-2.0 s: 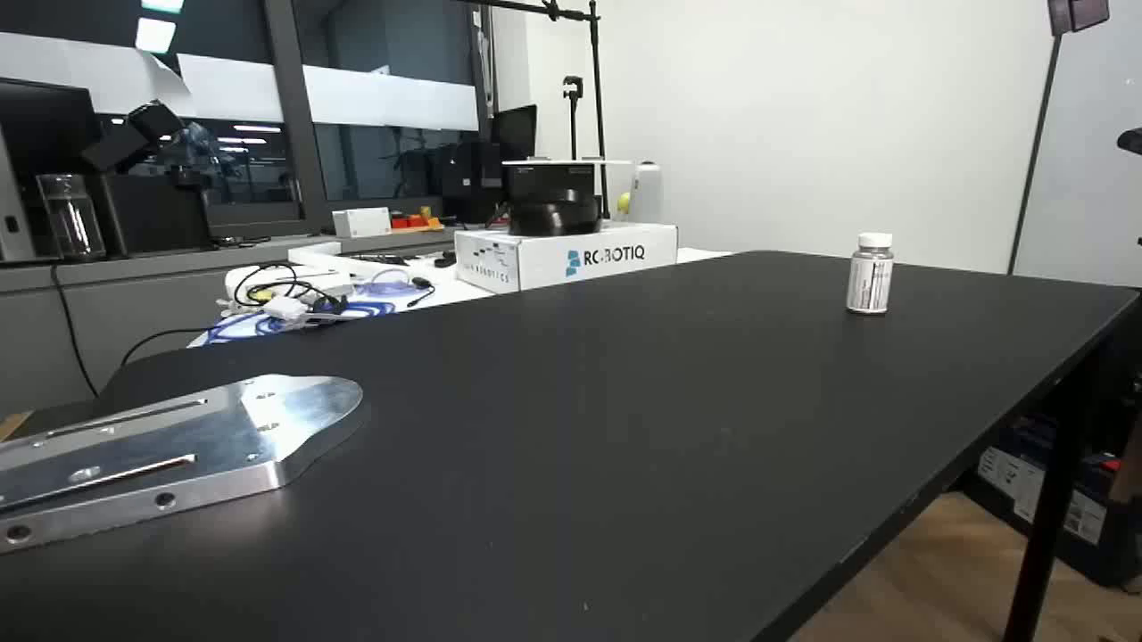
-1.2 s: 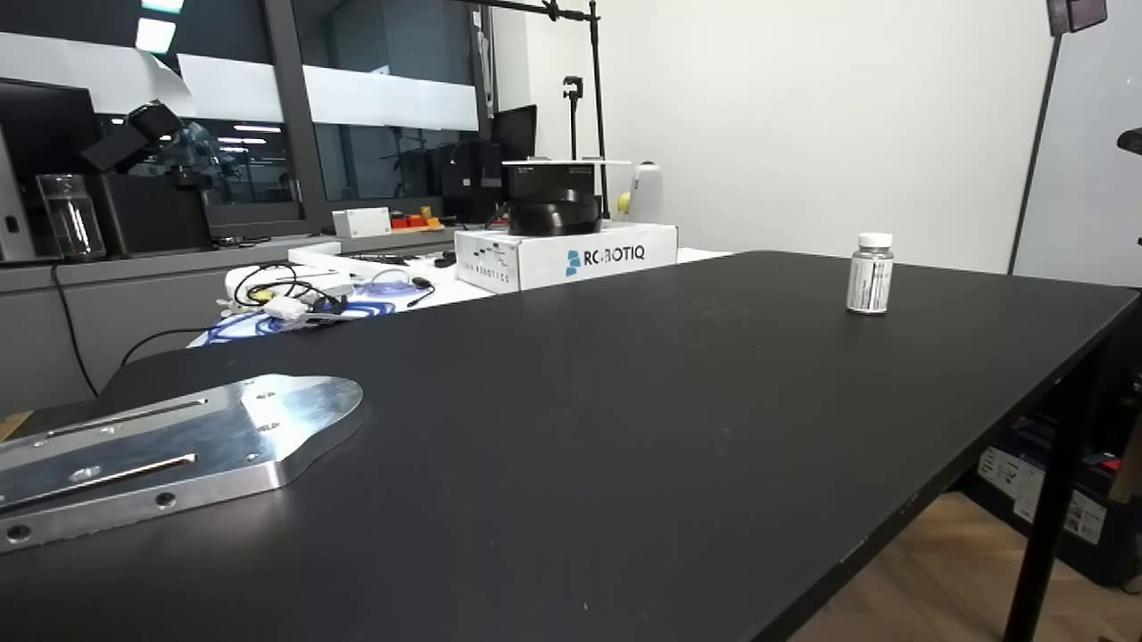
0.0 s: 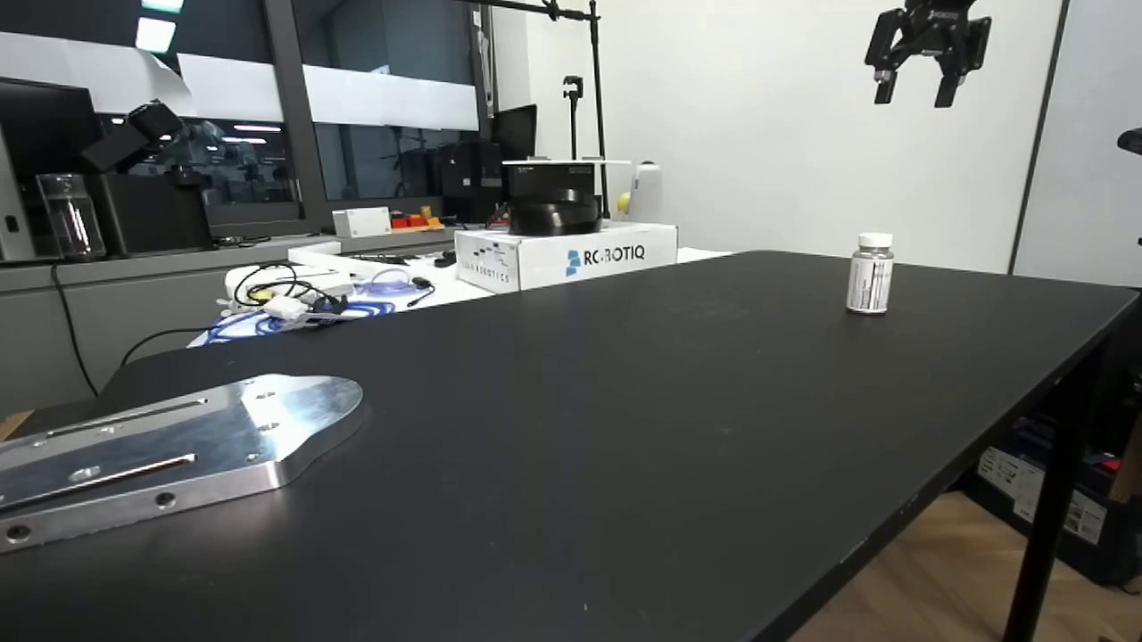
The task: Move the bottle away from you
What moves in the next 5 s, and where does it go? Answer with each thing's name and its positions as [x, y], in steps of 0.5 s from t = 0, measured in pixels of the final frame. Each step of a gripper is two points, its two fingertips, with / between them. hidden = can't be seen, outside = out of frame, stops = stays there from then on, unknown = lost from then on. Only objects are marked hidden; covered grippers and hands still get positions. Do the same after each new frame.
gripper: [941, 107]/[886, 104] [891, 152]/[828, 151] [872, 206]/[807, 208] [877, 229]/[810, 230] [883, 232]/[815, 233] [891, 233]/[823, 236] [891, 236]/[822, 238] [892, 239]/[824, 243] [897, 235]/[828, 240] [902, 231]/[833, 237] [909, 230]/[840, 237]

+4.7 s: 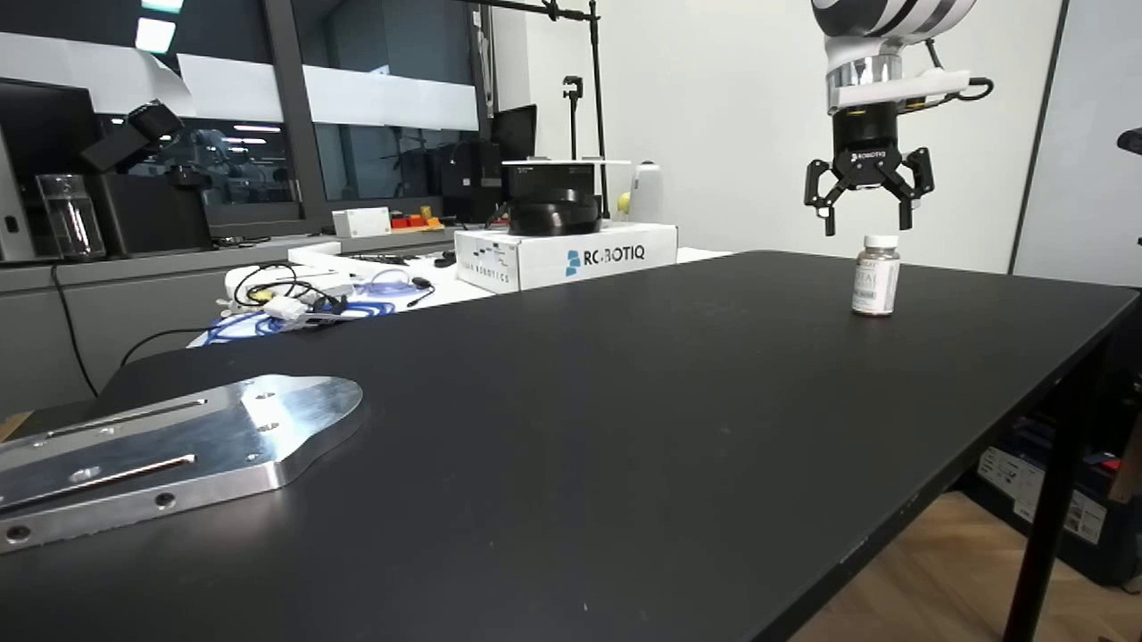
white-capped pill bottle: [876, 276] [876, 276] [876, 276] [876, 276] [876, 276] [873, 276] [861, 270] [849, 244] [850, 224] [853, 222] [795, 212]
gripper: [902, 231]/[834, 236] [915, 232]/[846, 239] [913, 242]/[844, 246] [912, 248]/[845, 250] [913, 255]/[846, 255] [904, 265]/[840, 265] [881, 274]/[842, 273] [865, 245]/[827, 243] [870, 221]/[832, 220] [872, 223]/[834, 221] [816, 213]/[781, 210]

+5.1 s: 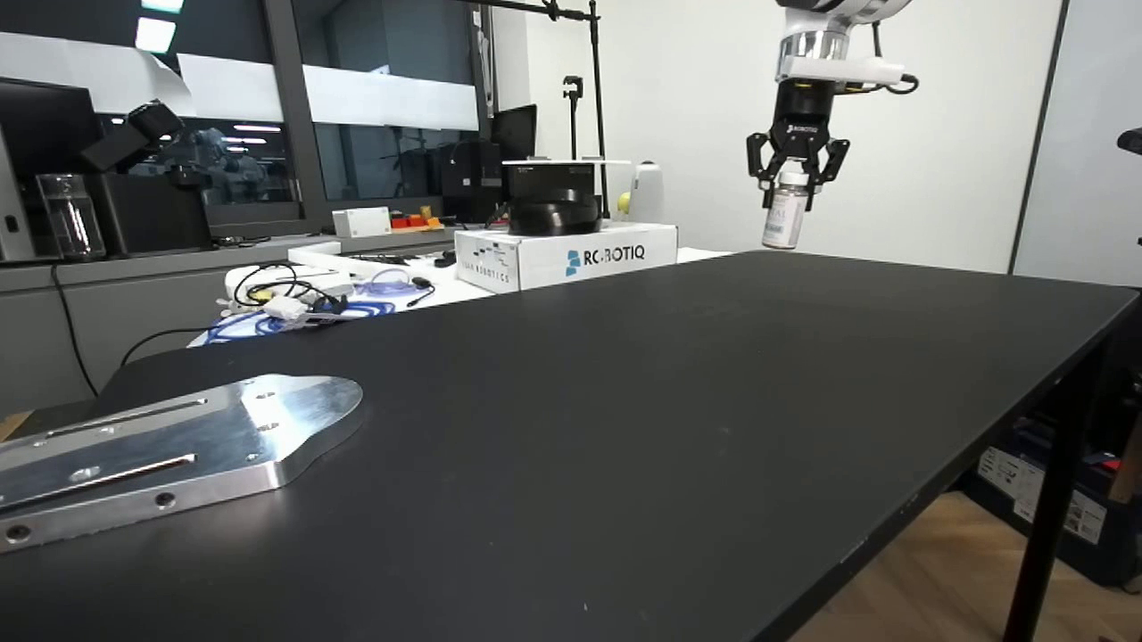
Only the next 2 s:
white-capped pill bottle: [785, 210] [716, 232] [688, 248] [669, 261] [666, 266]
gripper: [804, 212]/[770, 210] [732, 233]/[701, 232] [690, 248]/[659, 249] [684, 261]/[654, 262] [684, 248]/[638, 250]

